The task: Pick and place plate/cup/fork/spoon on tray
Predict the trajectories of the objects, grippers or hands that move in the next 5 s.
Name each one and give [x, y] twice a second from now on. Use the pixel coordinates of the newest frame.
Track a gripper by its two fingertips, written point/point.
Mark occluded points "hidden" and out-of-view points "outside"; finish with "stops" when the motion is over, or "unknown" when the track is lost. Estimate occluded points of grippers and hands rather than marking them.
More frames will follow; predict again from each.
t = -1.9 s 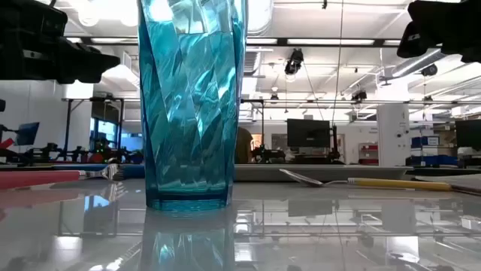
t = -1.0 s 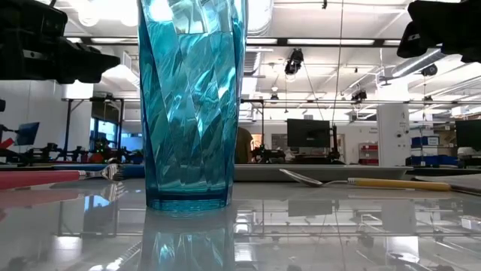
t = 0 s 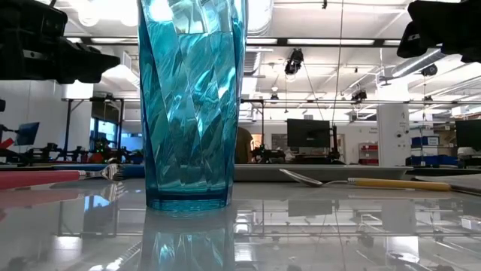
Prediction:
robot's left gripper: [118, 69]/[118, 69] [118, 69]/[118, 69] [115, 17]/[115, 17] outside outside outside outside outside outside outside outside
robot's right gripper: [410, 8]/[410, 8] [410, 8]/[410, 8] outside outside outside outside outside outside outside outside outside

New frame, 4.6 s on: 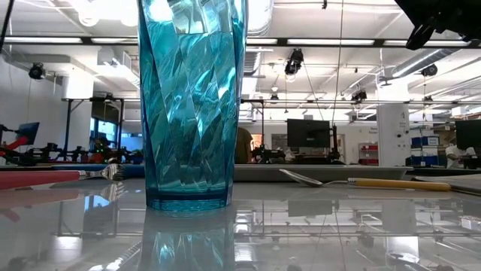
blue translucent cup: [192, 102] [192, 102] [192, 102] [192, 102] [206, 87] [225, 75] [218, 97] [212, 119] [211, 137] [209, 139] [209, 141]
robot's left gripper: outside outside outside outside outside outside [228, 56]/[228, 56] [216, 97]/[216, 97] [216, 113]/[216, 113] stops

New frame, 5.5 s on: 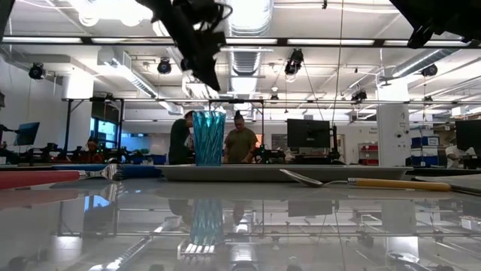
blue plate: [111, 171] [111, 171] [111, 171] [111, 171] [111, 171] [111, 171] [111, 171] [112, 167] [122, 146] [156, 110] [229, 81]
robot's left gripper: [215, 89]/[216, 89] [193, 69]/[194, 68] [121, 135]/[120, 135] [101, 154]/[93, 158] [108, 155]/[102, 159] [109, 170]/[104, 176] [111, 170]/[108, 175] [113, 167]/[113, 167] [119, 131]/[119, 131] [143, 78]/[143, 78] [213, 27]/[213, 27]

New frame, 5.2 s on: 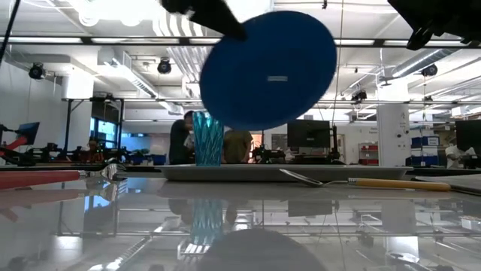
blue plate: [268, 71] [295, 109] [293, 125] [291, 141] [286, 150] [282, 158] [280, 166] stops
robot's left gripper: [242, 35]/[242, 35] [282, 83]/[282, 83] [289, 113]/[289, 113] [285, 126]/[285, 126] [280, 135]/[280, 135] [273, 139]/[276, 144] [268, 140]/[272, 145] [258, 133]/[263, 137] [217, 105]/[223, 102] [102, 127]/[108, 129] [69, 162]/[75, 166]

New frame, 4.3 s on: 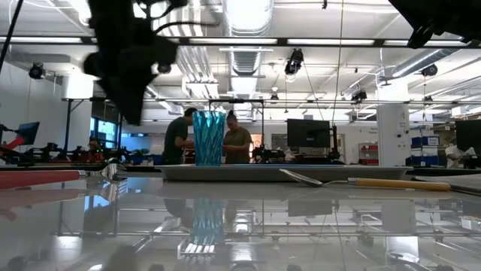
red-handled fork: [56, 177] [58, 177] [60, 177] [64, 174] [71, 168] [78, 162] [117, 114] [157, 66] [196, 19] [193, 24] [193, 23]
robot's left gripper: [129, 121]/[135, 121] [68, 150]/[74, 154] [69, 165]/[75, 168] [82, 155]/[88, 157] [85, 176]/[91, 177] [113, 158]/[113, 158] [213, 9]/[212, 7] outside outside outside outside

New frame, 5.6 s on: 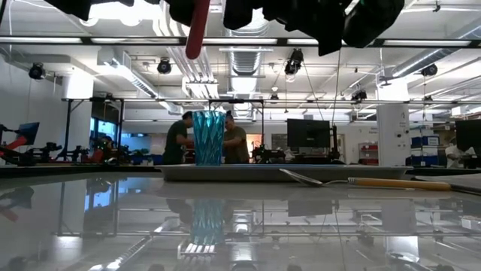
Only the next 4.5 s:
red-handled fork: [199, 17] [206, 20] [207, 26] [207, 32] [207, 38] [221, 81] [226, 98] [219, 87] stops
robot's left gripper: outside outside outside outside [206, 9]/outside [181, 35]/[181, 30] [188, 55]/[190, 51] [202, 81]/[208, 80] [211, 93]/[223, 94] [214, 95]/[217, 95]
robot's right gripper: outside outside outside outside outside [213, 50]/[213, 50] [215, 57]/[215, 57] [213, 50]/[213, 50] [213, 48]/[213, 48] [211, 46]/[211, 46]

